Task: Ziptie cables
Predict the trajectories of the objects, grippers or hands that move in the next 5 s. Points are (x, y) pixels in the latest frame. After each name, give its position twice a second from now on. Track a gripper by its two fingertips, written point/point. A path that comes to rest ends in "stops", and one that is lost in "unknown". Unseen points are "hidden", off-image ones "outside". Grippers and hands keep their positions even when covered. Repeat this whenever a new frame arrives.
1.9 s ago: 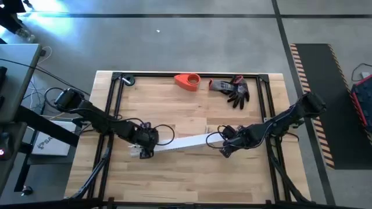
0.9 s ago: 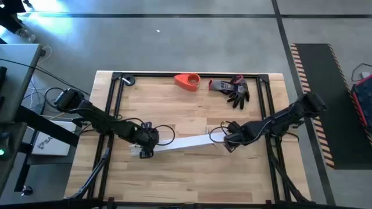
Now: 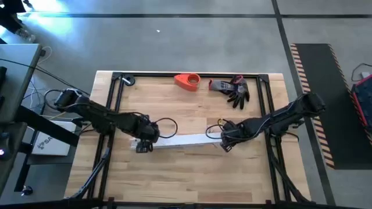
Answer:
right gripper: (222, 138)/(221, 135) (221, 138)/(221, 135) (223, 138)/(223, 135) (223, 137)/(222, 134) (221, 136)/(221, 133) (220, 135)/(219, 132) (218, 134)/(217, 131) (214, 132)/(213, 129) stops

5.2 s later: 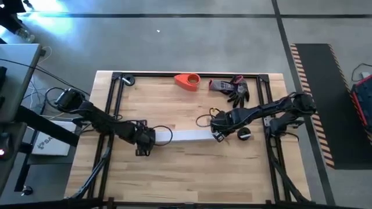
left gripper: (151, 142)/(151, 132) (149, 143)/(148, 133) (151, 138)/(151, 129) (149, 137)/(149, 128) (150, 136)/(150, 127) (151, 136)/(151, 127) (151, 136)/(151, 127) (150, 135)/(150, 127) (149, 135)/(149, 128) (146, 133)/(146, 128) (146, 132)/(146, 128)

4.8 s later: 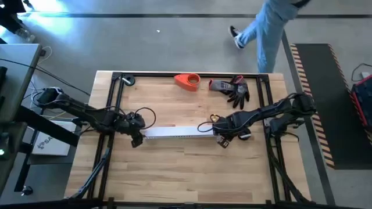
left gripper: (145, 132)/(145, 128) (148, 132)/(148, 129) (152, 134)/(152, 131) (149, 134)/(149, 130) (150, 134)/(150, 130) (151, 134)/(151, 131) (150, 134)/(150, 131) (148, 133)/(148, 129) (147, 130)/(147, 126) (150, 127)/(150, 124) (153, 127)/(153, 124)
right gripper: (214, 132)/(214, 129) (215, 132)/(214, 129) (213, 132)/(213, 129) (214, 128)/(214, 125) (213, 126)/(212, 123) (211, 124)/(210, 121) (210, 121)/(210, 118) (212, 123)/(212, 120) (216, 124)/(216, 121) stops

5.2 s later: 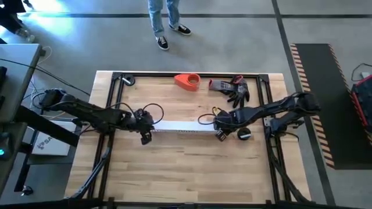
left gripper: (154, 127)/(154, 124) (153, 122)/(153, 121) (142, 115)/(142, 113) (138, 115)/(138, 113) (138, 115)/(138, 113) (140, 116)/(140, 114) (145, 118)/(145, 116) stops
right gripper: (215, 126)/(214, 123) (221, 127)/(220, 124) (228, 122)/(228, 119) (235, 128)/(235, 125) (241, 133)/(241, 130) (240, 131)/(240, 125) (240, 126)/(239, 111) (238, 121)/(237, 108) (235, 116)/(235, 108) (232, 110)/(234, 107) (232, 110)/(234, 107)

